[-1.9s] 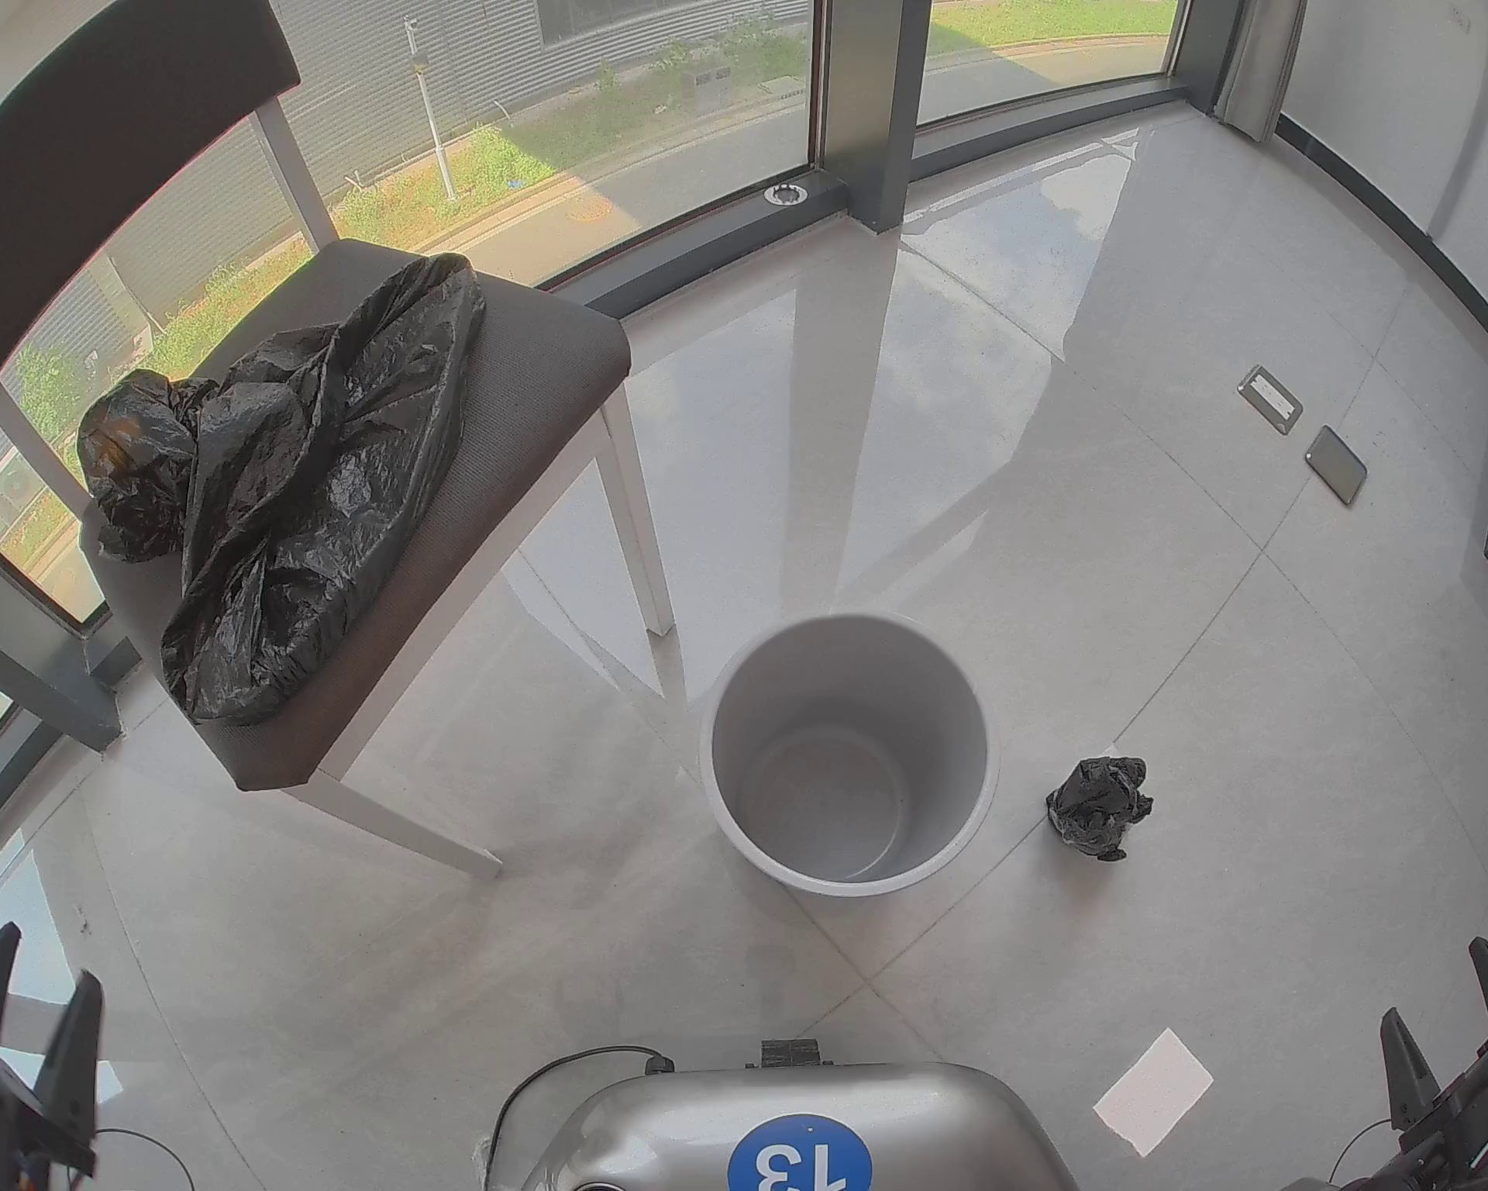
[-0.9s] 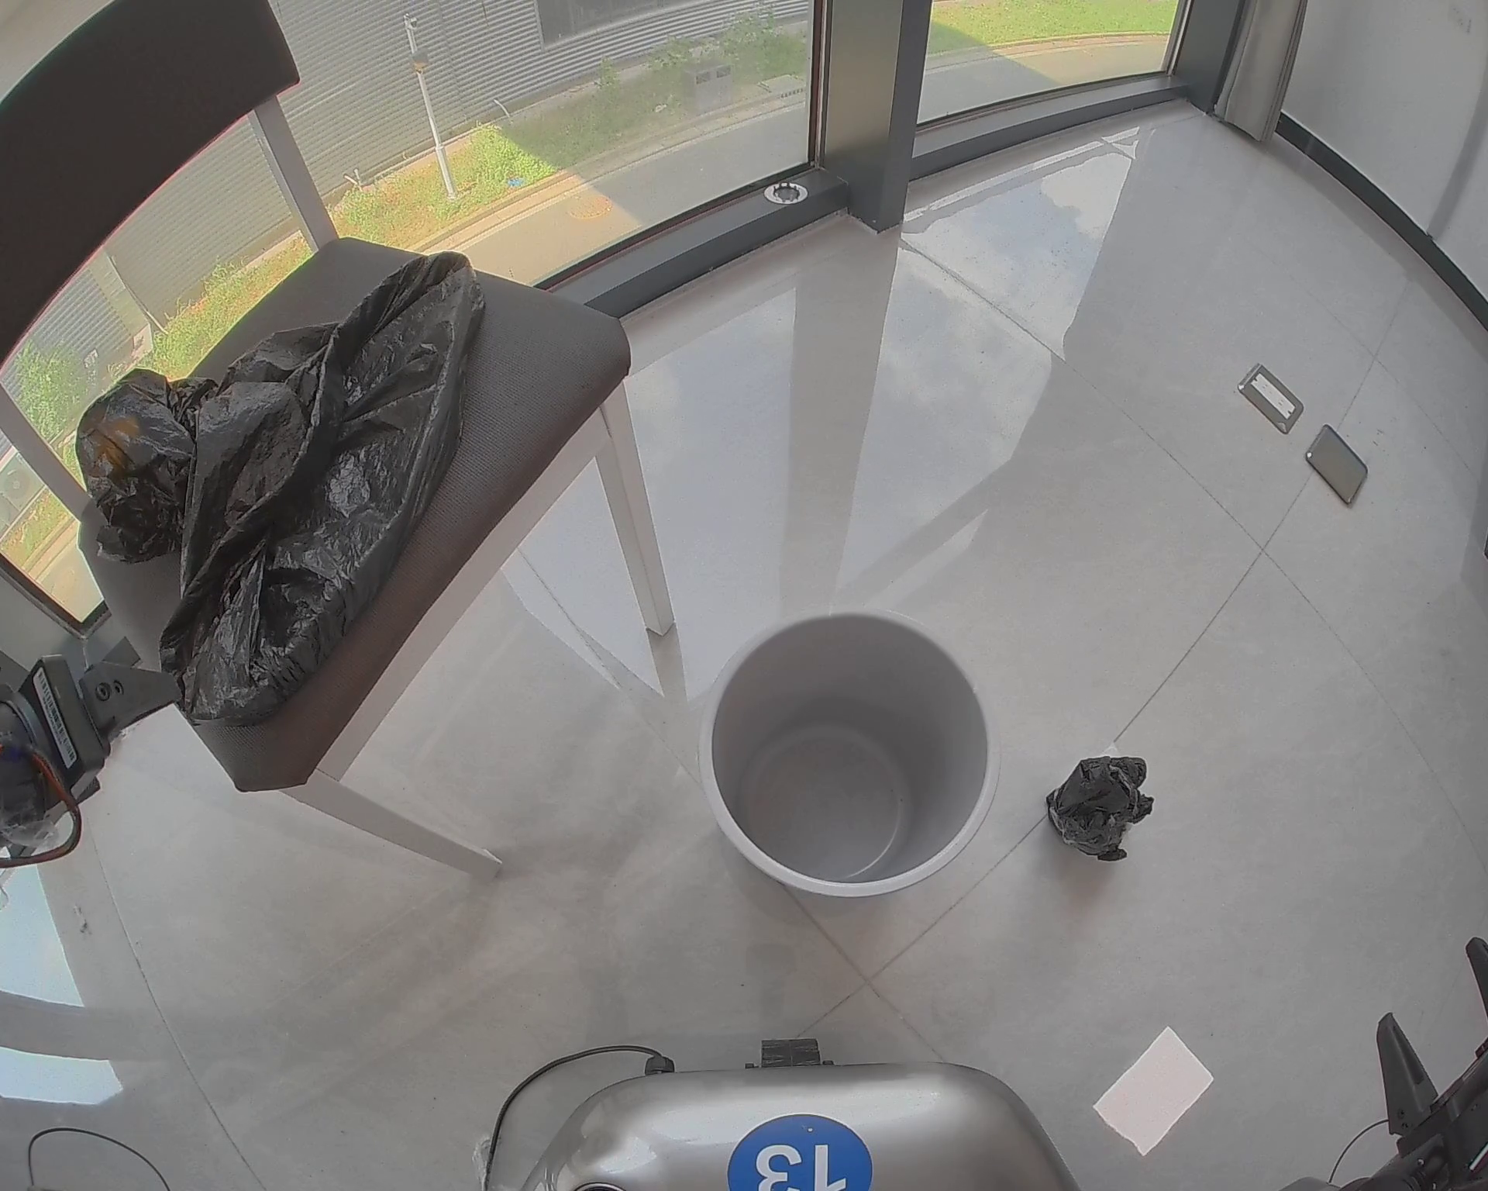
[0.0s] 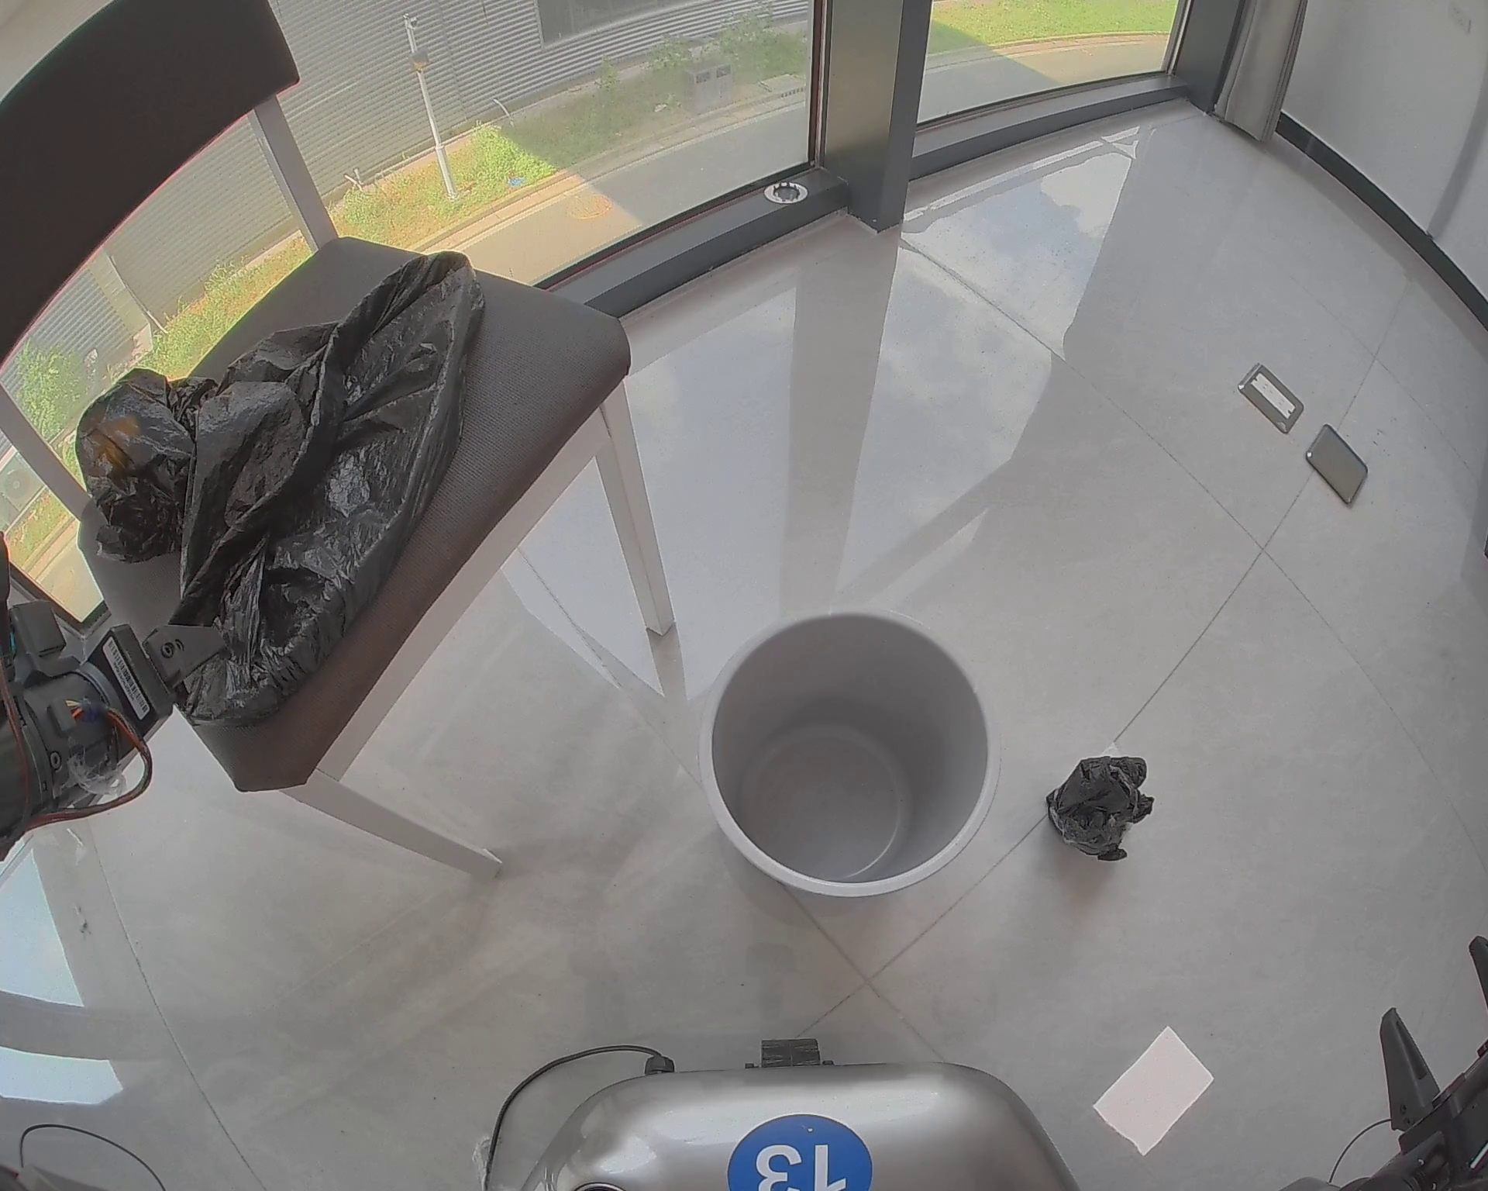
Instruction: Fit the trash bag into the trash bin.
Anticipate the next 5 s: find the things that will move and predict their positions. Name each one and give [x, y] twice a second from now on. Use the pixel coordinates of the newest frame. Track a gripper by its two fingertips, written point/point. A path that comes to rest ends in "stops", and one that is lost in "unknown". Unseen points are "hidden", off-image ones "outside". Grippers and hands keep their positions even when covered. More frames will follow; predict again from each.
black trash bag: [293, 477] [293, 477] [287, 489] [281, 500] [274, 512] [291, 491] [377, 491] [442, 570] [468, 628] [521, 802] [508, 891]
robot's left gripper: [144, 731]/[222, 649] [150, 719]/[223, 632] [171, 707]/[210, 661] [177, 686]/[181, 682] [167, 710]/[171, 706] [193, 666]/[197, 663] [338, 618]/[343, 618] [431, 668]/[436, 674] [441, 613]/[446, 622] [536, 671]/[542, 686] [593, 601]/[600, 616]
robot's right gripper: [1396, 1007]/[1476, 944] [1396, 1007]/[1476, 943] [1396, 1007]/[1476, 943] [1396, 1007]/[1476, 944] [1396, 1007]/[1476, 943] [1386, 1020]/[1471, 943] [1380, 1027]/[1466, 945] [1379, 1030]/[1465, 945] [1387, 1026]/[1468, 942] [1481, 893]/outside [1384, 822]/[1412, 789]

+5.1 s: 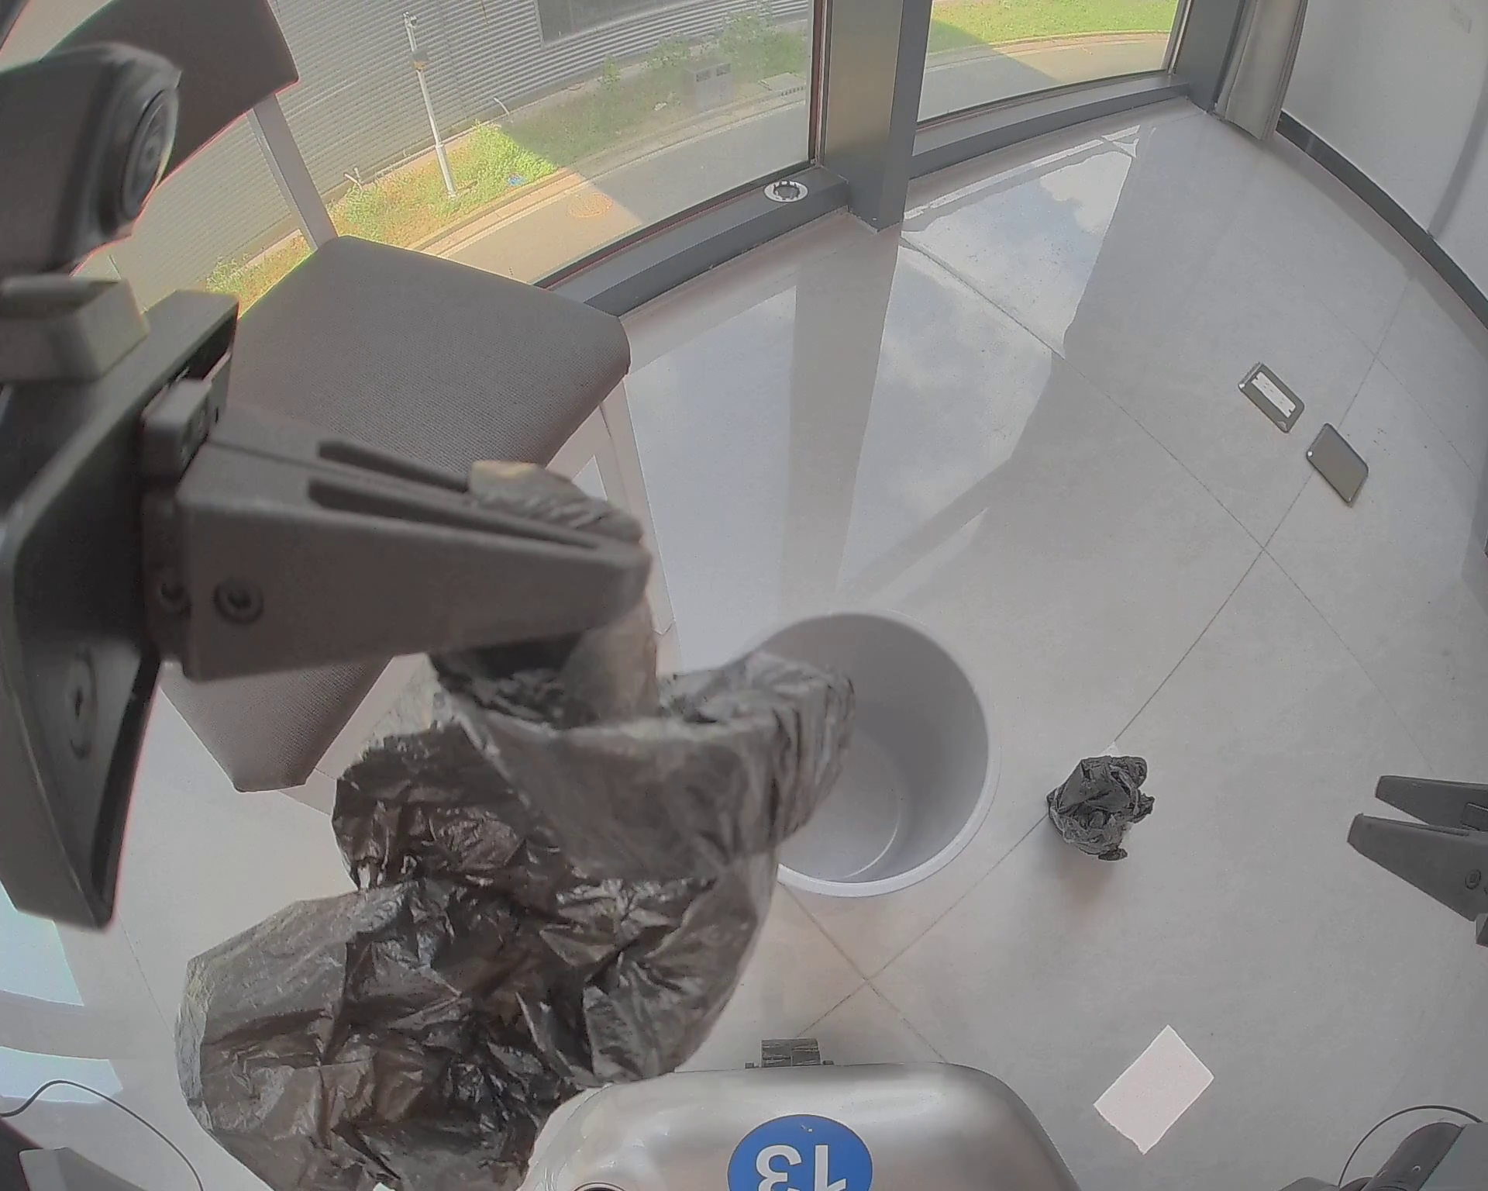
black trash bag: [500, 896] [593, 849] [625, 882] [683, 865] [667, 836] [631, 829] [600, 791] [553, 733] [500, 726] [493, 651] [500, 651]
robot's left gripper: [629, 581]/[637, 595] [753, 626]/[761, 646] [811, 612]/[813, 637] [930, 565]/[935, 593] [997, 446]/[1008, 465] [995, 362]/[1005, 372] [833, 342]/[837, 348] [630, 312]/[629, 316] [513, 267]/[507, 271] [597, 198]/[592, 198] [659, 218]/[657, 218]
robot's right gripper: [1360, 818]/[1384, 784] [1240, 760]/[1284, 751] [1205, 683]/[1228, 737] [1057, 599]/[1103, 689] [900, 708]/[979, 781] [813, 775]/[905, 831] [846, 808]/[921, 867] [870, 880]/[947, 917] [857, 892]/[936, 926] [785, 901]/[874, 928] [714, 860]/[810, 894]

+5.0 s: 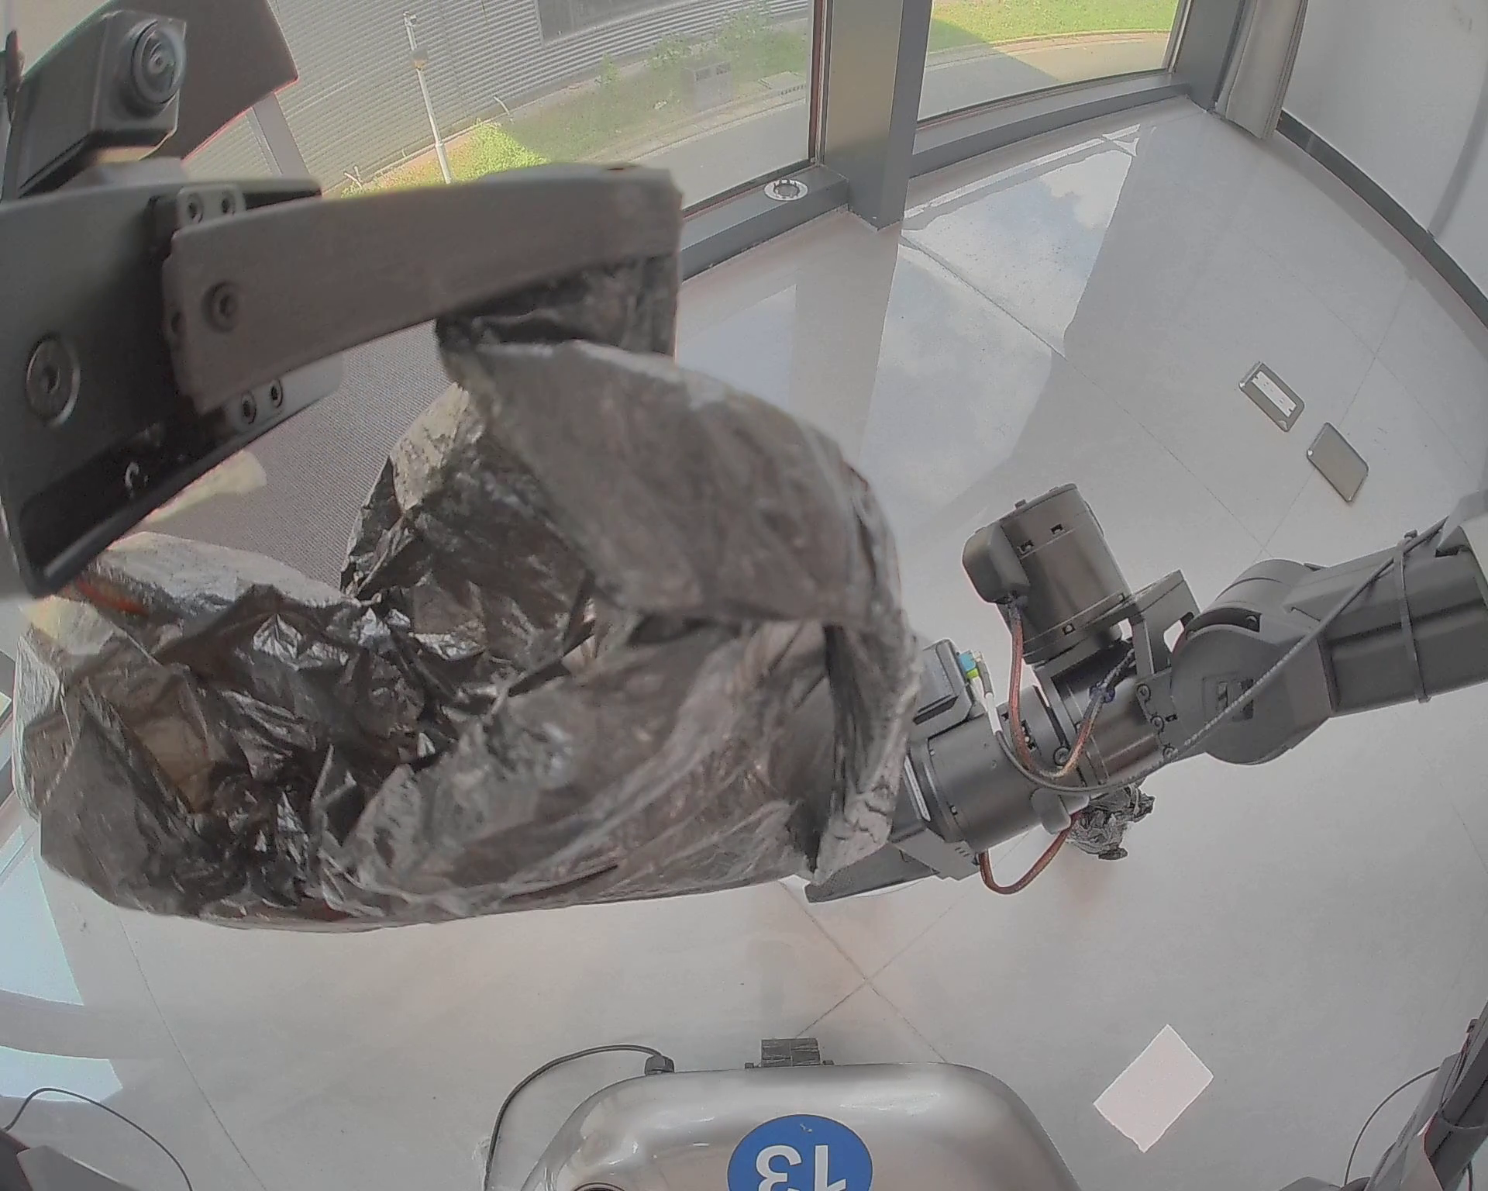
black trash bag: [500, 651] [506, 647] [532, 668] [642, 706] [855, 701] [947, 656] [1014, 643] [1019, 665] [976, 680] [930, 698] [900, 721]
robot's left gripper: [659, 218]/[657, 218] [703, 216]/[703, 216] [729, 229]/[730, 229] [747, 256]/[750, 256] [931, 370]/[941, 370] [964, 377]/[972, 376] [955, 404]/[964, 404] [915, 467]/[922, 467] [858, 513]/[864, 513] [830, 579]/[835, 579] [780, 636]/[784, 636]
robot's right gripper: [714, 860]/[810, 894] [691, 872]/[789, 903] [737, 885]/[742, 887] [924, 814]/[927, 816] [1132, 764]/[1135, 762] [1200, 703]/[1202, 700] [1235, 664]/[1237, 661] [1206, 679]/[1209, 675] [1123, 672]/[1126, 668] [1056, 692]/[1059, 689] [1032, 748]/[1035, 746]

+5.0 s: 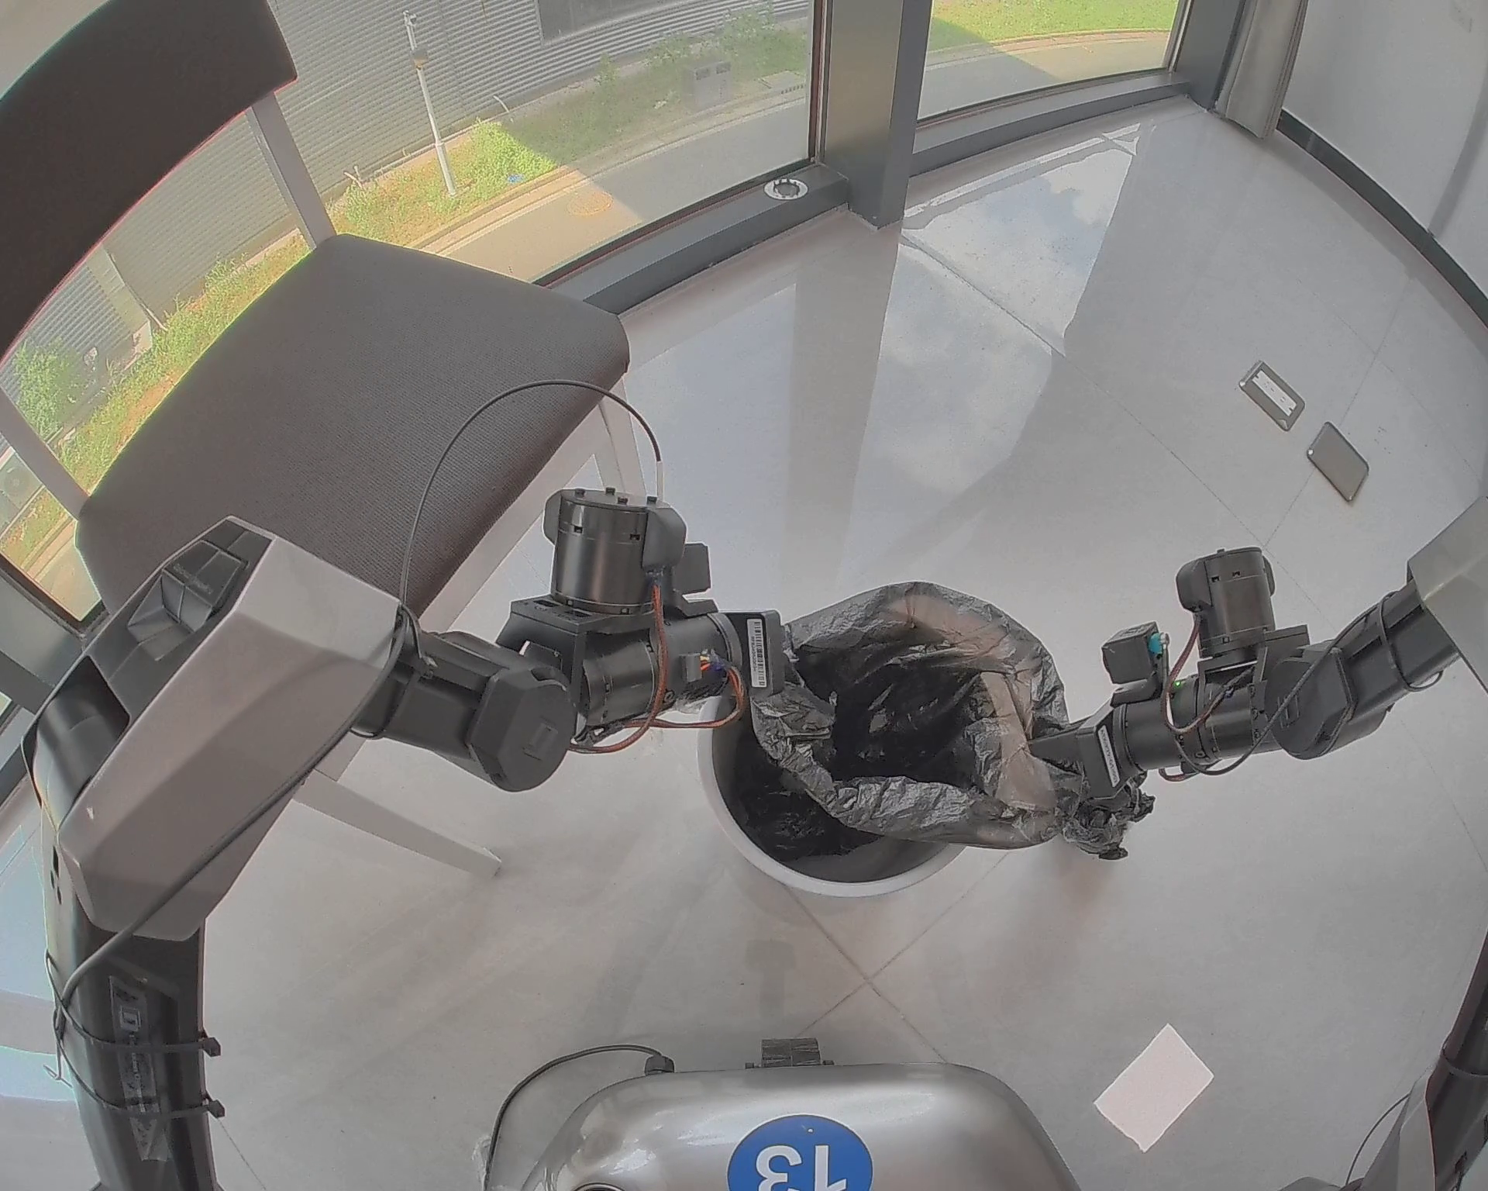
black trash bag: [900, 721] [883, 719] [871, 718] [868, 725] [866, 735] [850, 737] [835, 730] [836, 741] [834, 744] [830, 744] [827, 755]
robot's left gripper: [780, 636]/[784, 636] [761, 559]/[766, 559] [746, 559]/[752, 558] [740, 587]/[745, 587] [702, 668]/[707, 668] [668, 704]/[673, 705] [645, 722]/[650, 724] [595, 711]/[705, 738] [601, 676]/[719, 705] [599, 634]/[721, 661] [600, 622]/[723, 648]
robot's right gripper: [1032, 748]/[1035, 746] [1009, 775]/[1012, 773] [1006, 785]/[1009, 782] [980, 795]/[1042, 742] [981, 751]/[1044, 692] [982, 742]/[1045, 681] [978, 744]/[1042, 682] [981, 742]/[1044, 679] [940, 778]/[1000, 703] [893, 830]/[950, 756] [886, 852]/[920, 805]

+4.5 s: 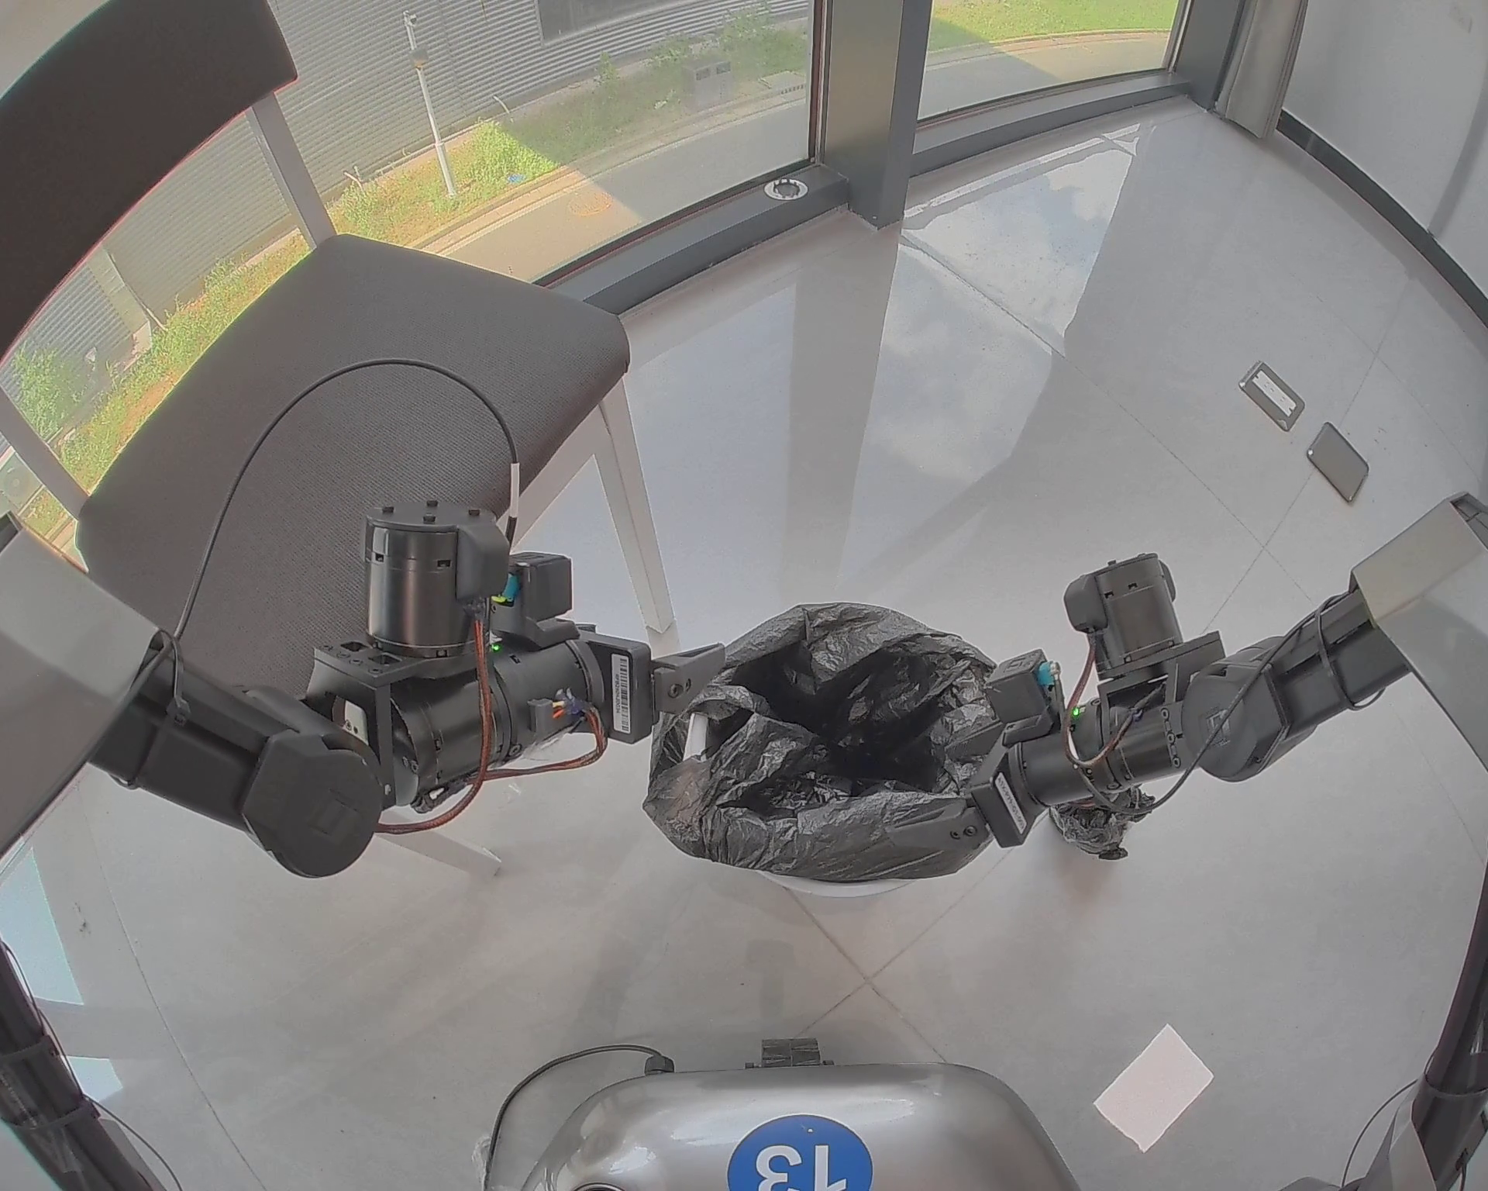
small crumpled black bundle: [1097, 805] hidden hidden hidden hidden [1097, 805] [1097, 805] [1097, 805] [1096, 805] [1106, 798] [1117, 731]
robot's left gripper: [599, 634]/[721, 661] [600, 622]/[723, 648] [599, 620]/[722, 645] stops
robot's right gripper: [893, 830]/[950, 756] [886, 852]/[920, 805] [902, 860]/[904, 857] [898, 946]/[900, 943] [919, 944]/[969, 852] [1065, 818]/[1125, 754] [1120, 817]/[1184, 757] [1099, 819]/[1160, 764] [1080, 809]/[1135, 761] [1097, 788]/[1100, 786] [1163, 718]/[1166, 715]

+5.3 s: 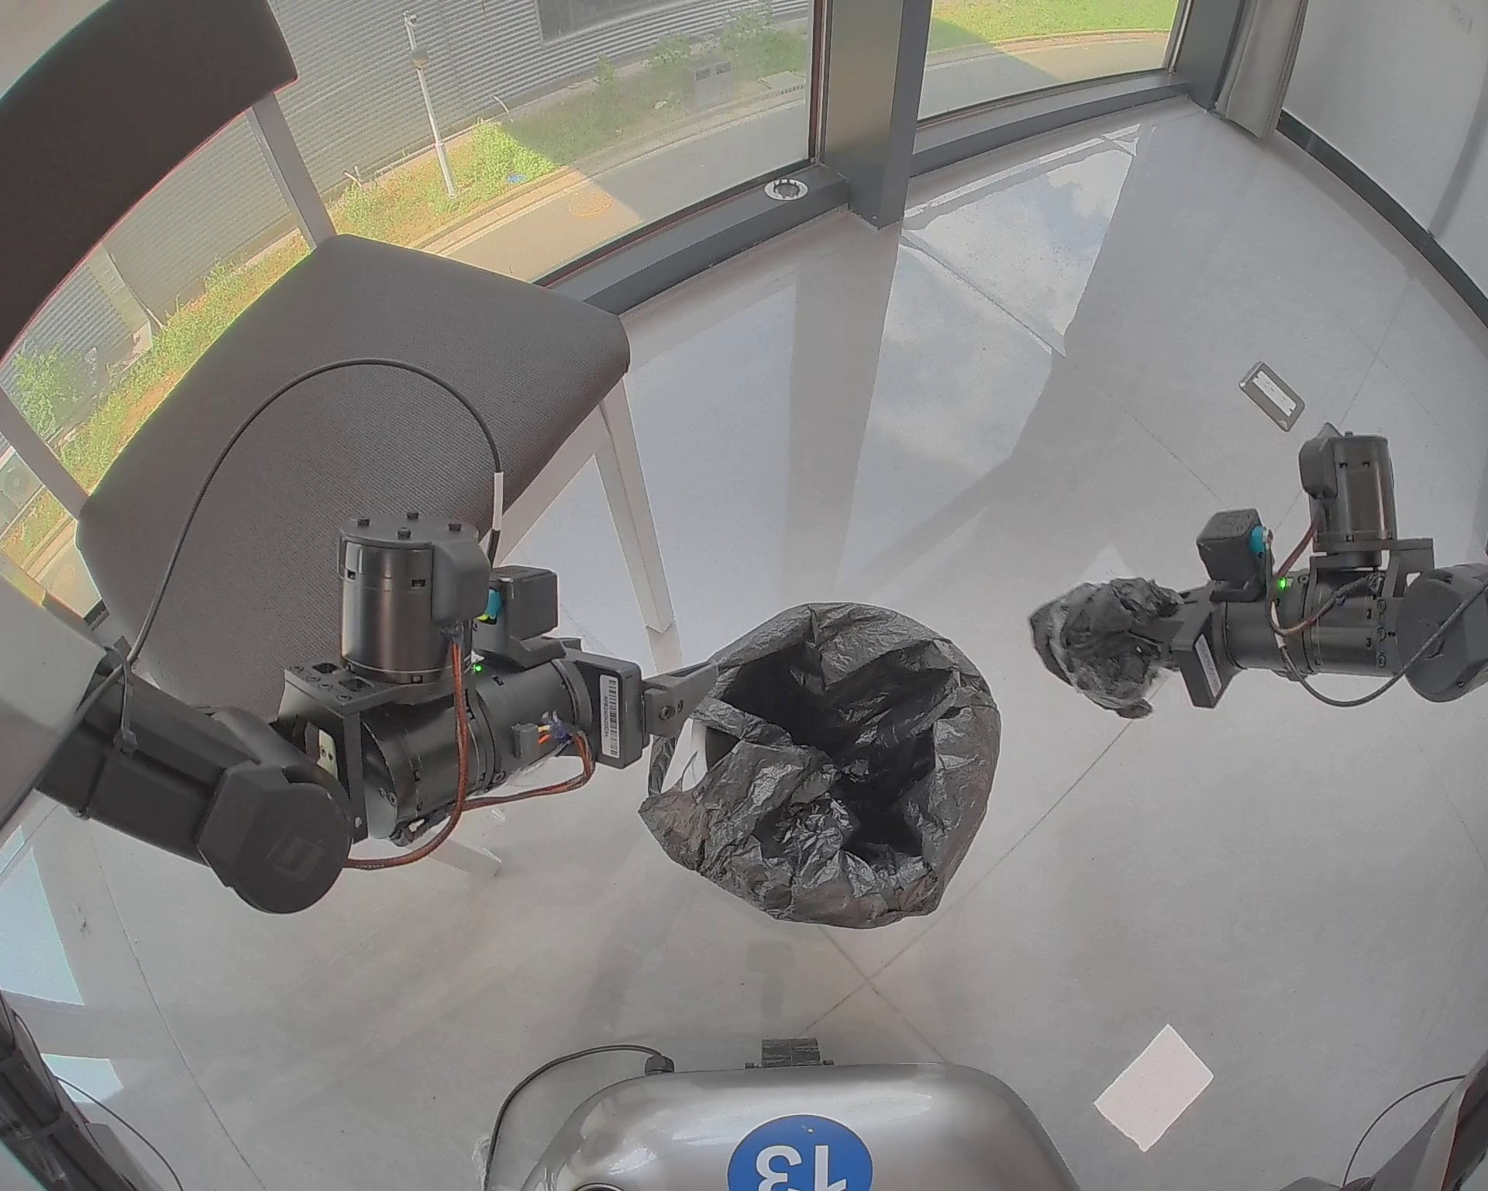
small crumpled black bundle: [1109, 644] [977, 676] [884, 705] [857, 731] [847, 752] stops
dark padded chair with white legs: [314, 442] [314, 442] [314, 442] [314, 442] [314, 442] [312, 441] [300, 437] [277, 435] [258, 433] stops
robot's left gripper: [585, 648]/[713, 678] [550, 633]/[679, 664] [531, 610]/[660, 637] [519, 593]/[649, 618] [504, 583]/[634, 607] [492, 572]/[622, 598] [468, 563]/[597, 585] [418, 572]/[543, 590] [370, 633]/[486, 653] [375, 644]/[489, 662] [149, 643]/[245, 619]
robot's right gripper: [1129, 620]/[1133, 616] [972, 616]/[975, 610] [899, 690]/[902, 684] [864, 720]/[867, 715] [845, 754]/[848, 750] [838, 777]/[891, 706] [867, 734]/[934, 649] [960, 635]/[1044, 567] [1150, 600]/[1237, 549] [1240, 629]/[1325, 576] [1398, 730]/[1476, 671]

